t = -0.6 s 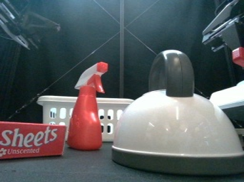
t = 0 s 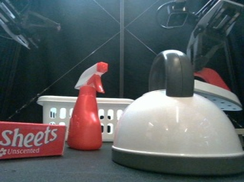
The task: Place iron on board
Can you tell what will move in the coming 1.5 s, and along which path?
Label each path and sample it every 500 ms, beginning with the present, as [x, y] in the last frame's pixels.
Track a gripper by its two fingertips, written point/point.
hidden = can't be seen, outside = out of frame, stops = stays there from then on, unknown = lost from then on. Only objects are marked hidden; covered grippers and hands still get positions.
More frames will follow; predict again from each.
right gripper: [192, 78]/[200, 75] [179, 89]/[187, 89] [179, 101]/[187, 101] [177, 106]/[185, 106]

